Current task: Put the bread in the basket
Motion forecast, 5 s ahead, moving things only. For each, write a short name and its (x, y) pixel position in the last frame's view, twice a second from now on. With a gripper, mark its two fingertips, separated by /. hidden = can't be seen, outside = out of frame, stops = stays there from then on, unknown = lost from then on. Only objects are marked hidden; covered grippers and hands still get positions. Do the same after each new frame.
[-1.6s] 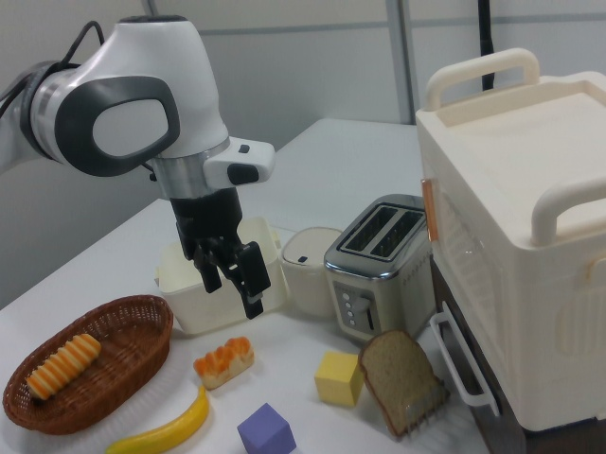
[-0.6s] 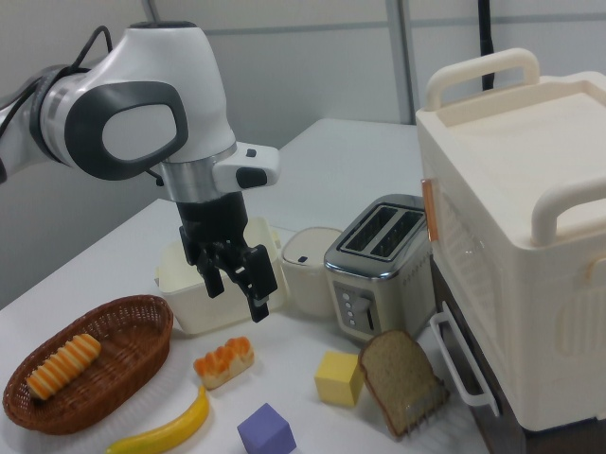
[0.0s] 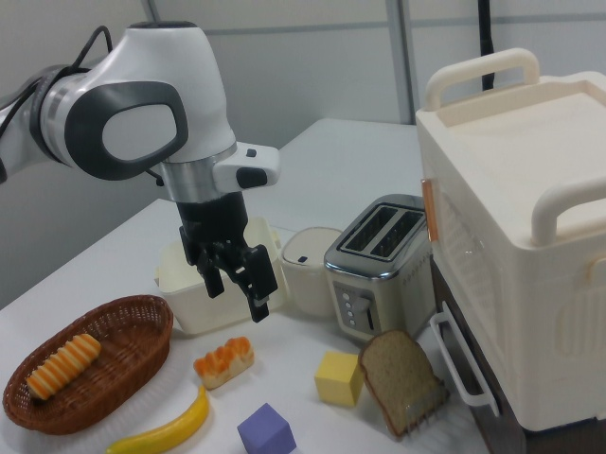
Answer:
gripper: (260, 317)/(220, 296) (260, 318)/(220, 296) (260, 321)/(220, 299) (258, 323)/(217, 301) (256, 324)/(216, 303) (252, 332)/(212, 310) (250, 334)/(213, 311) (257, 333)/(230, 308) (262, 339)/(243, 307) (240, 348)/(223, 318) (212, 349)/(192, 323)

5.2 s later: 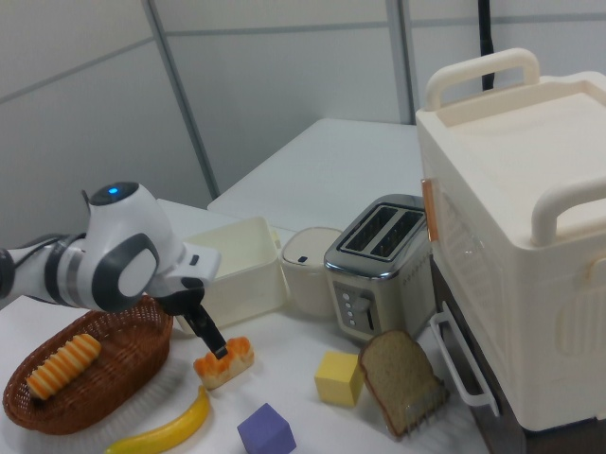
small bread loaf with orange top: (224, 362) (224, 362) (225, 362) (225, 363) (222, 361) (201, 348) (180, 335) (157, 329) (132, 332) (107, 336) (110, 348)
gripper: (221, 353)/(201, 327) (238, 361)/(217, 336) (233, 358)/(211, 335) (235, 363)/(213, 341) (240, 367)/(222, 351) (239, 357)/(233, 352) (229, 316)/(223, 309) (153, 328)/(147, 324) (114, 330)/(109, 327) (114, 333)/(108, 330) (116, 328)/(98, 319)

